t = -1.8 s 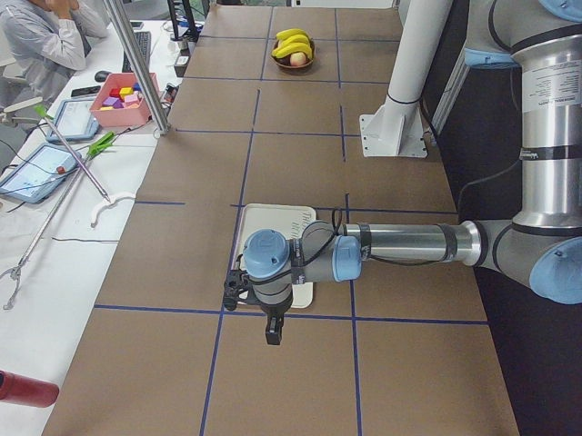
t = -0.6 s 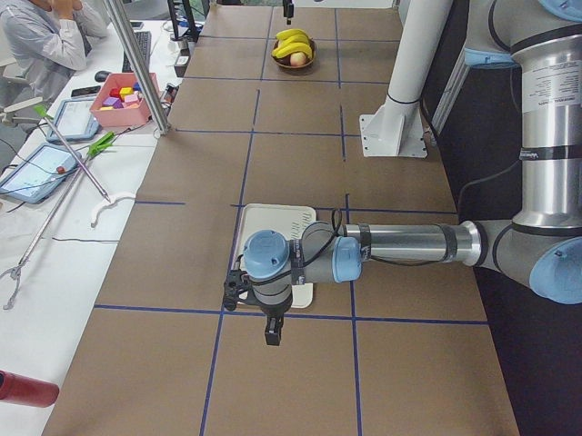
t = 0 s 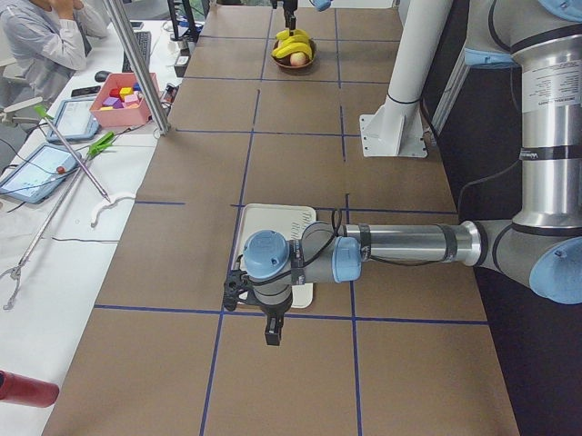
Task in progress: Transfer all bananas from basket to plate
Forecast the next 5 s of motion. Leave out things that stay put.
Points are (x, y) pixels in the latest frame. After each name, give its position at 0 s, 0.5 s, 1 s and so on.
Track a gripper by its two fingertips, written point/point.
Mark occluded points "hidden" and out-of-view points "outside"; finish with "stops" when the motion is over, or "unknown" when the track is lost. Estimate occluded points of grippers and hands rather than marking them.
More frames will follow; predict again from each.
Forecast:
curved yellow banana: (292, 35) (292, 35) (292, 35) (292, 35) (292, 33) (292, 32) (288, 29) (281, 26) (274, 23) (271, 47) (270, 68)
robot's left gripper: (277, 337)/(282, 303) (278, 337)/(282, 303) (278, 337)/(283, 302) (278, 337)/(283, 302) (278, 337)/(283, 302) (278, 337)/(283, 302) (277, 336)/(283, 302) (272, 329)/(279, 295) (237, 303)/(250, 273) (221, 256)/(230, 226) (222, 213)/(231, 185)
robot's right gripper: (291, 34)/(288, 26) (292, 32)/(287, 24) (292, 32)/(287, 24) (292, 34)/(288, 26) (294, 37)/(289, 29) (294, 36)/(291, 32) (289, 25)/(287, 20) (279, 10)/(276, 6) (274, 26)/(269, 22) (272, 47)/(267, 43) (265, 73)/(262, 70)

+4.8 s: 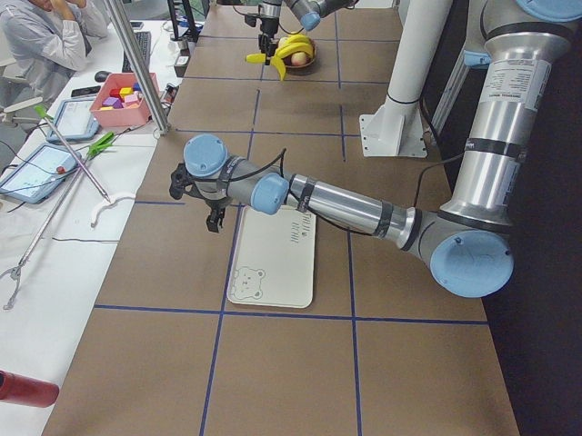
curved yellow banana: (269, 62) (273, 80) (277, 97) (282, 104) (284, 107) (285, 108) (286, 108) (286, 108) (286, 108) (286, 108) hidden
robot's left gripper: (220, 225)/(229, 196) (226, 191)/(232, 164) (230, 152)/(235, 126) (244, 127)/(246, 101) (258, 118)/(257, 93) (266, 117)/(264, 93) (269, 115)/(267, 96) (270, 114)/(268, 96) (270, 110)/(269, 100) (270, 109)/(269, 100) (269, 115)/(268, 105)
robot's right gripper: (267, 65)/(263, 62) (266, 83)/(264, 81) (271, 99)/(270, 98) (276, 111)/(274, 110) (281, 113)/(278, 112) (282, 113)/(279, 112) (281, 112)/(279, 112) (281, 112)/(279, 112) (281, 112)/(279, 112) (282, 111)/(278, 110) (281, 102)/(277, 103)

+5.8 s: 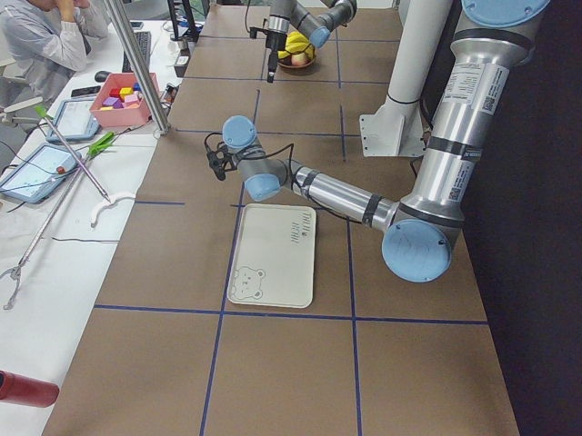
robot's left gripper: (250, 175)/(246, 166) (251, 223)/(245, 215) (255, 269)/(249, 260) (252, 288)/(246, 279) (246, 295)/(233, 272) (234, 253)/(224, 226) (233, 234)/(226, 207) stops
robot's right gripper: (269, 83)/(269, 81) (261, 75)/(261, 69) (260, 68)/(259, 62) (260, 68)/(259, 62) (260, 67)/(259, 60) (267, 55)/(264, 48) (285, 40)/(278, 32) (299, 31)/(290, 23) (300, 33)/(293, 25) (302, 39)/(294, 30) (303, 40)/(296, 33)

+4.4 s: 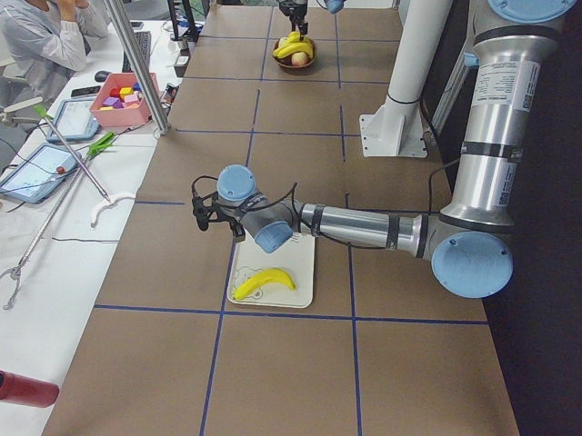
long yellow banana: (294, 41) (294, 41) (294, 41) (293, 40) (290, 37) (288, 34) (277, 19) (267, 36) (266, 61) (265, 84) (265, 93)
robot's left gripper: (236, 235)/(229, 208) (236, 235)/(229, 208) (236, 235)/(229, 208) (236, 235)/(229, 208) (236, 235)/(229, 209) (237, 235)/(230, 209) (239, 234)/(232, 207) (237, 222)/(231, 195) (233, 199)/(230, 173) (240, 165)/(233, 141) (251, 135)/(243, 111)
robot's right gripper: (301, 38)/(294, 29) (303, 40)/(296, 33) (304, 40)/(297, 34) (304, 41)/(298, 35) (302, 41)/(298, 36) (298, 34)/(295, 31) (287, 19)/(285, 16) (276, 38)/(275, 36) (274, 70)/(273, 68) (275, 89)/(275, 88) (272, 104)/(272, 103)

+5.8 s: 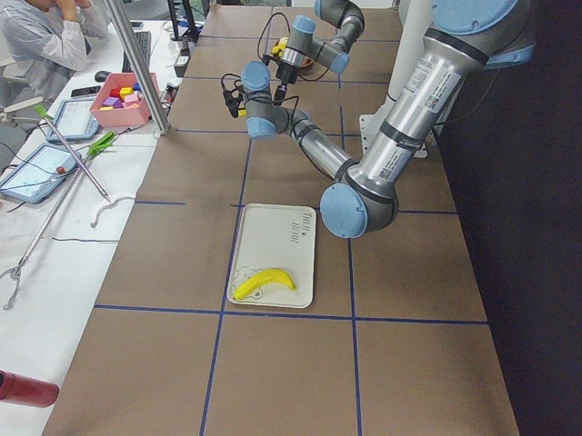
long yellow banana: (265, 109) (266, 110) (266, 111) (266, 113) (260, 132) (255, 157) (258, 202) (261, 247) (258, 262) stops
robot's left gripper: (260, 120)/(252, 97) (262, 119)/(254, 99) (260, 115)/(257, 105) (259, 116)/(256, 107) (259, 126)/(255, 117) (250, 160)/(246, 152) (253, 211)/(247, 203) (261, 252)/(255, 244) (257, 268)/(251, 260) (251, 269)/(244, 260) (251, 269)/(238, 249)
robot's right gripper: (272, 116)/(271, 115) (273, 116)/(272, 115) (273, 116)/(272, 115) (274, 111)/(273, 110) (275, 95)/(274, 94) (267, 83)/(268, 80) (261, 66)/(262, 61) (262, 58)/(262, 52) stops

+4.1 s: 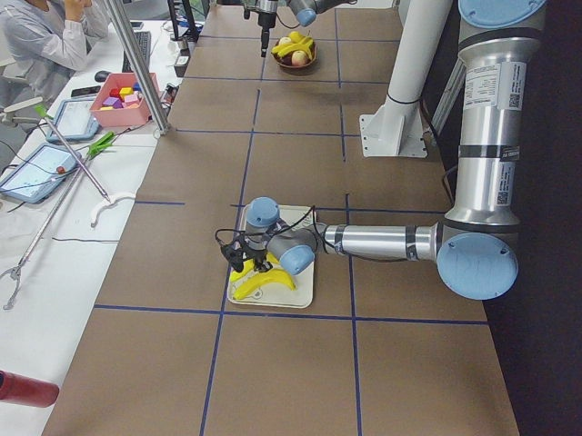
robot's left gripper: (256, 269)/(250, 261) (251, 269)/(242, 259) (250, 264)/(236, 242) (239, 226)/(228, 201) stops
robot's right gripper: (263, 56)/(263, 50) (263, 56)/(263, 50) (263, 55)/(264, 49) (273, 45)/(271, 38) (288, 40)/(284, 31) (297, 39)/(293, 34) (297, 41)/(294, 35) (297, 42)/(294, 37) (301, 46)/(297, 40) stops

